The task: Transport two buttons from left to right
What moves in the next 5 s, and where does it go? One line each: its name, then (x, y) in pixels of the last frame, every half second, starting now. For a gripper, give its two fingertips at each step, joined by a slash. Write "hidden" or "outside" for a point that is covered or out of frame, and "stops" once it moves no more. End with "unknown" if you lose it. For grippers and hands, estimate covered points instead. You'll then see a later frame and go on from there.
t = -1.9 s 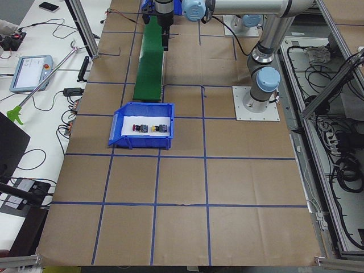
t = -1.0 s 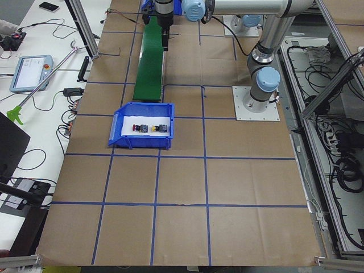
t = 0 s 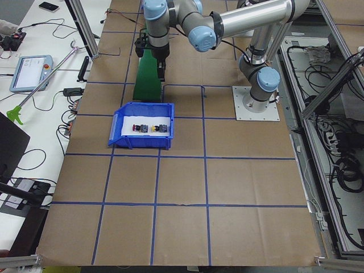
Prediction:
yellow push button: (159, 129) (159, 129) (159, 129) (159, 129) (159, 129) (159, 129) (159, 129) (157, 129) (152, 116) (145, 100) (143, 87)
robot's left gripper: (163, 84)/(163, 70) (158, 108)/(159, 93) (152, 122)/(153, 107) (151, 131)/(153, 116) (156, 135)/(157, 121) (162, 137)/(162, 124) (161, 136)/(161, 125) (158, 133)/(159, 127) (153, 126)/(154, 120) (145, 106)/(146, 99) (142, 88)/(144, 83)

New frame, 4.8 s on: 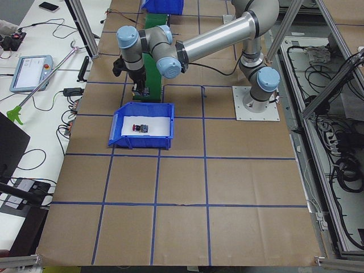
yellow push button: (142, 92) (144, 82) (145, 75) (147, 77) (148, 75) (148, 73) hidden hidden hidden (150, 61) (150, 59)
robot's left gripper: (142, 96)/(144, 91) (143, 80)/(145, 75) (146, 80)/(148, 75) (147, 82)/(149, 76) (143, 76)/(147, 65) (139, 67)/(143, 55) (135, 87)/(138, 73) (135, 111)/(138, 97) (135, 124)/(138, 109) (139, 133)/(141, 119) (139, 135)/(142, 122)

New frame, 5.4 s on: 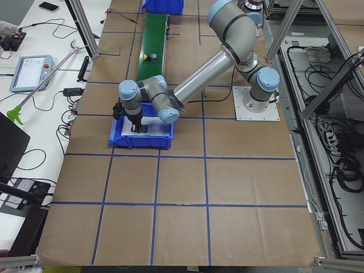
yellow push button: (150, 57) hidden hidden hidden hidden hidden hidden hidden hidden (152, 36) (153, 34)
red push button: (140, 129) (142, 118) (143, 108) (145, 95) (147, 81) (148, 78) (148, 82) (149, 81) (149, 78) (150, 76) (150, 73)
robot's left gripper: (138, 132)/(140, 126) (138, 125)/(140, 119) (140, 113)/(141, 106) (140, 95)/(141, 89) (145, 79)/(145, 74) (148, 86)/(148, 81) (147, 88)/(147, 83) (141, 85)/(142, 73) (145, 69)/(146, 57) (161, 57)/(161, 45) (166, 52)/(166, 40)
robot's right gripper: outside outside outside outside outside (175, 1)/outside (169, 9)/(168, 3) (164, 16)/(164, 11) (159, 21)/(160, 17) (158, 24)/(159, 19) (158, 25)/(159, 21)

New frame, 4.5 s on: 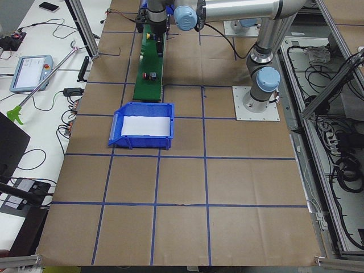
yellow push button: (152, 36) (153, 34) (153, 32) (153, 31) (153, 29) (154, 27) hidden hidden hidden hidden hidden
red push button: (150, 76) (150, 73) (150, 71) (150, 68) (151, 66) (151, 63) (151, 61) (151, 58) (152, 56) (152, 53) (153, 51)
robot's left gripper: (160, 57)/(160, 45) (166, 52)/(166, 40) stops
robot's right gripper: (158, 24)/(159, 19) (158, 25)/(159, 21) (158, 27)/(159, 23) (158, 29)/(159, 24) (158, 31)/(159, 26) (157, 31)/(158, 27) (153, 20)/(154, 16) outside outside outside (172, 5)/(172, 1)

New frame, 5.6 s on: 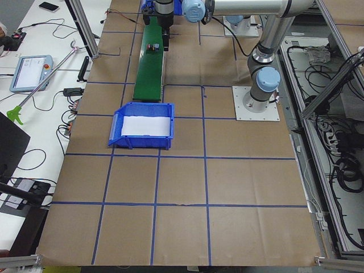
red push button: (153, 47) (153, 45) (154, 43) (154, 40) (154, 38) (154, 36) (155, 34) (155, 31) (155, 29) stops
robot's right gripper: (174, 6)/(174, 3) (173, 5)/outside outside outside outside (154, 5)/outside (155, 9)/(157, 1) (157, 13)/(159, 5) (156, 17)/(157, 10) (153, 24)/(155, 16) (154, 31)/(156, 23)

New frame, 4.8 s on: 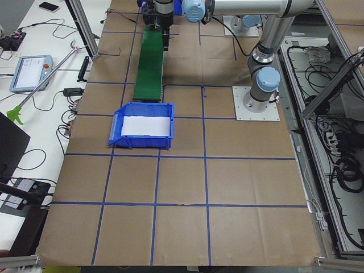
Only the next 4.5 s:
robot's right gripper: (153, 28)/(155, 21) (156, 31)/(157, 24) (158, 25)/(159, 21) (156, 5)/(156, 1) outside outside outside (162, 3)/(162, 0) (159, 5)/(159, 2) (157, 3)/outside

